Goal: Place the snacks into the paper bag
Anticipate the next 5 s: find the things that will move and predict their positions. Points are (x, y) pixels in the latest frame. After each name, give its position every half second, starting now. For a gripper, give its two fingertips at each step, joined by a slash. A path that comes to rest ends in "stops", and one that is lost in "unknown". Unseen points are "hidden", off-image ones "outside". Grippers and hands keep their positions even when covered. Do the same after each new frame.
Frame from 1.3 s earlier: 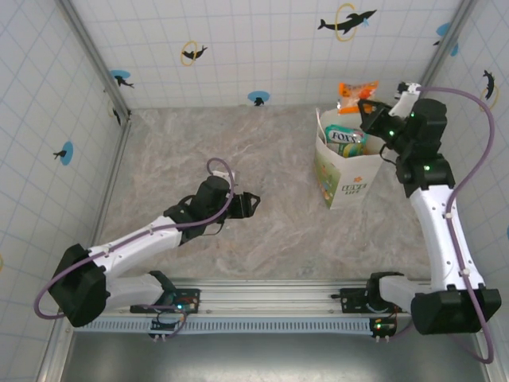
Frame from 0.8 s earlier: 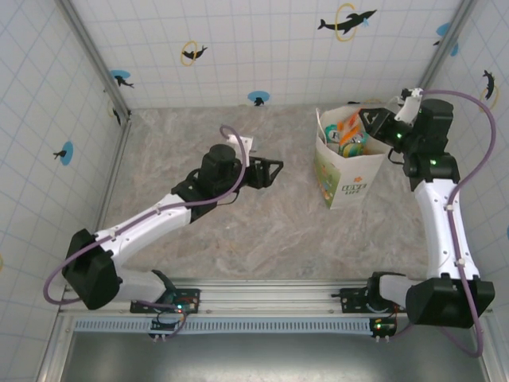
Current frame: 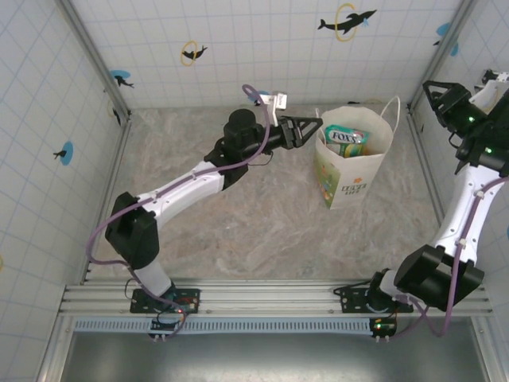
orange snack packet: hidden hidden hidden hidden hidden hidden (274, 163) (265, 166) (257, 168) stops
white paper bag: (351, 158) (351, 158) (351, 158) (351, 158) (330, 161) (310, 165) (291, 168) (281, 171) (273, 173) stops
robot's left gripper: (311, 121)/(322, 123) (321, 120)/(329, 119) (324, 118)/(330, 116) (325, 117)/(329, 116) (325, 118)/(325, 118) (303, 115)/(303, 115) (261, 121)/(261, 121) (234, 128)/(246, 128) (197, 147)/(219, 144) (156, 193)/(186, 184) (141, 214)/(168, 203)
robot's right gripper: (426, 83)/(430, 94) (401, 93)/(404, 103) (384, 97)/(387, 104) (386, 98)/(388, 103) (389, 97)/(389, 97) (369, 96)/(369, 96) (316, 116)/(316, 116) (303, 120)/(311, 122) (347, 130)/(361, 134) (349, 189)/(373, 198) (350, 201)/(376, 206)

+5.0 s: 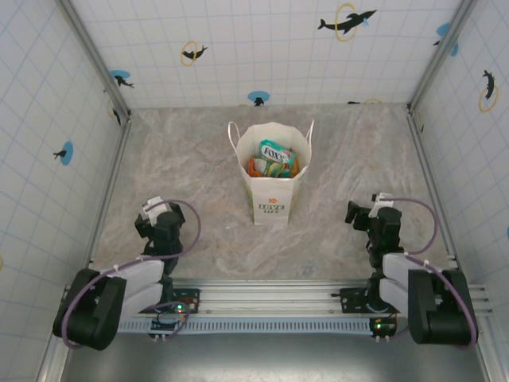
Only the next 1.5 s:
robot's left gripper: (141, 214)/(168, 203) (138, 200)/(164, 189) stops

